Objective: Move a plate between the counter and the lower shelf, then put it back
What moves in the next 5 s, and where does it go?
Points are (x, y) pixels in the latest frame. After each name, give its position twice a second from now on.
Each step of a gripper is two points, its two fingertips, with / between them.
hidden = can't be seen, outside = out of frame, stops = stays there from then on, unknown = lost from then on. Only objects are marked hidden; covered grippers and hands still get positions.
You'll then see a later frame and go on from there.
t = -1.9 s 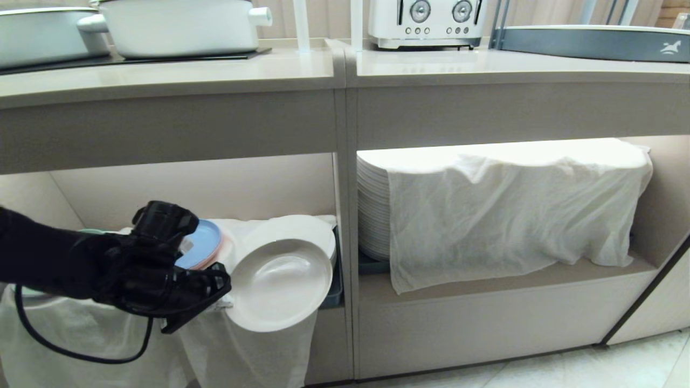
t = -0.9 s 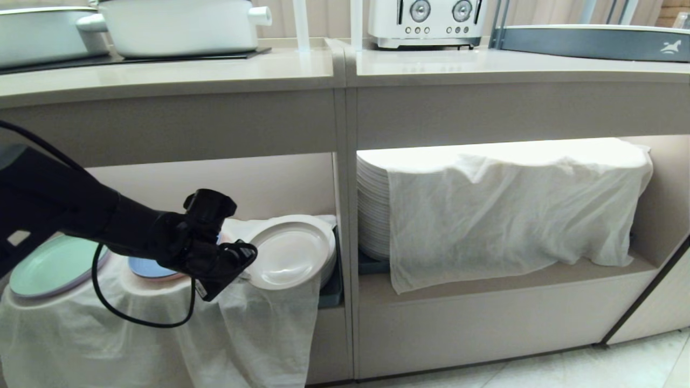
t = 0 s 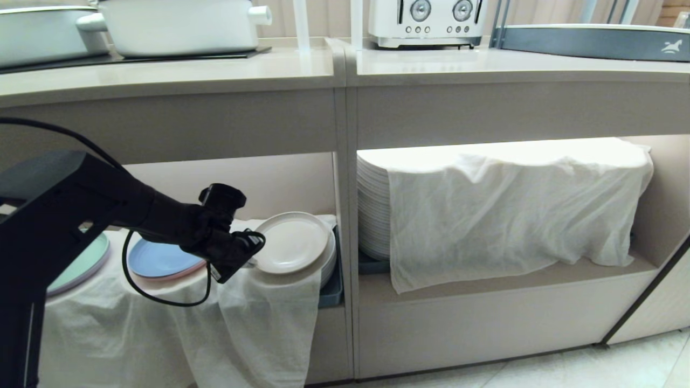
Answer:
robot's left gripper: (253, 266)/(254, 265) (255, 267)/(256, 266) (255, 271)/(256, 270) (254, 272)/(258, 268) (244, 275)/(266, 253) (237, 282)/(267, 252) (229, 290)/(263, 257) (213, 310)/(253, 273) (192, 335)/(238, 291) (189, 339)/(208, 322) (173, 356)/(174, 355)

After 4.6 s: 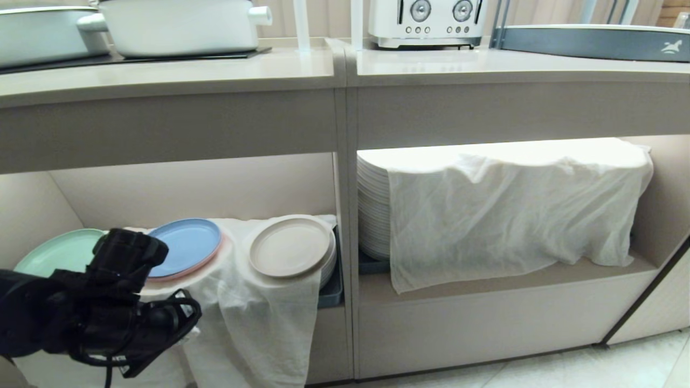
robot's left gripper: (193, 338)/(195, 337) (163, 360)/(165, 359) (116, 345)/(118, 344) (73, 353)/(76, 352) outside outside outside stops

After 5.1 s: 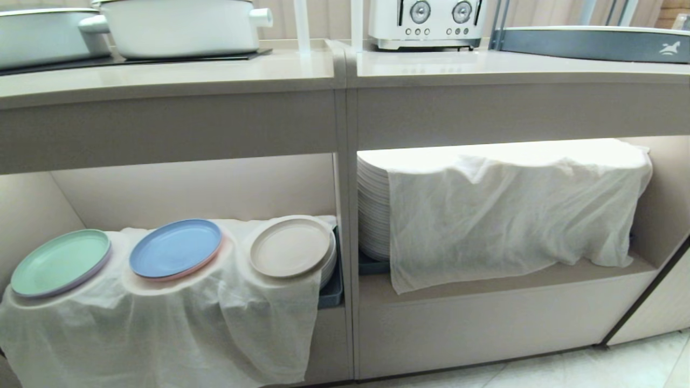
robot's left gripper: outside outside outside outside outside (40, 387)/outside (121, 356)/(122, 356) (176, 339)/(178, 340) (223, 305)/(224, 305) (240, 291)/(241, 290) (248, 282)/(249, 281)

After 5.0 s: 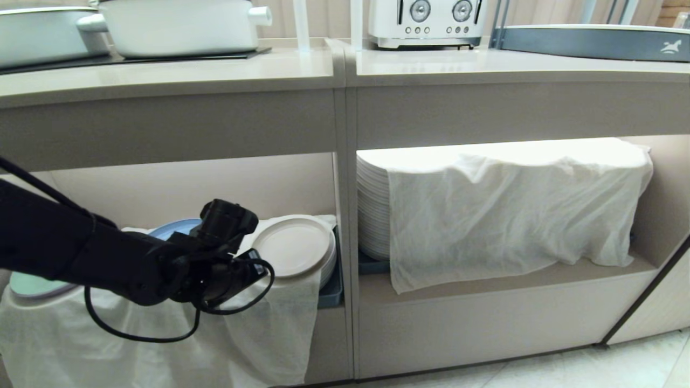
robot's left gripper: (248, 282)/(249, 281) (255, 277)/(256, 277) (254, 278)/(268, 268) (247, 283)/(278, 261) (252, 279)/(286, 252) (256, 280)/(290, 253) (259, 276)/(294, 249) stops

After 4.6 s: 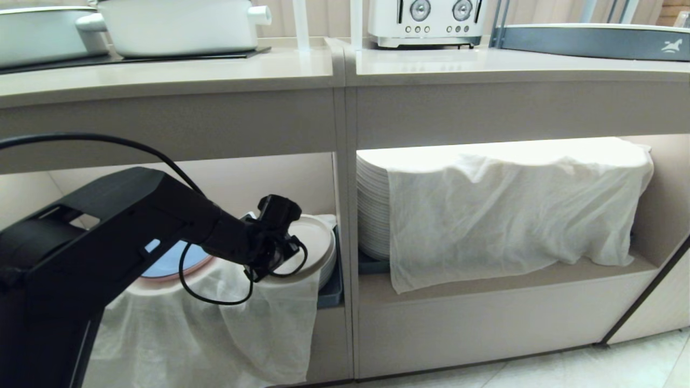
beige plate: (293, 247) (297, 242) (300, 238) (299, 241) (298, 245) (294, 250) (288, 259) (281, 270) (269, 290) (246, 326) (221, 353)
robot's left gripper: (260, 275)/(295, 248) (265, 272)/(294, 250) (278, 263)/(280, 261) (277, 264)/(279, 262) (270, 271)/(273, 270) (264, 276)/(267, 274) (256, 287)/(258, 285) (247, 300)/(250, 297) (226, 318)/(229, 315) (192, 350)/(196, 347) (151, 384)/(155, 381)

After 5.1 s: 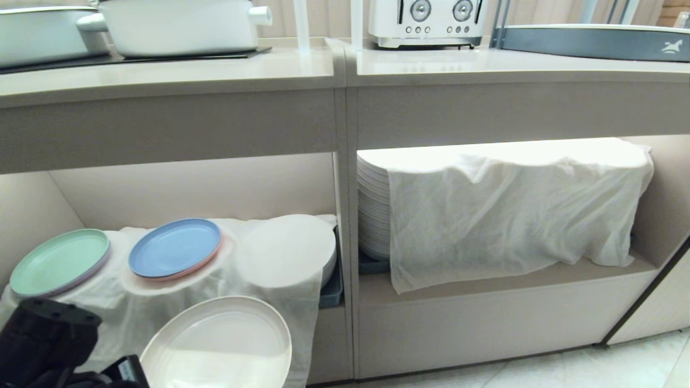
beige plate: (215, 360) (218, 382) (222, 386) (220, 387) (217, 386) (215, 385) (212, 387) stops

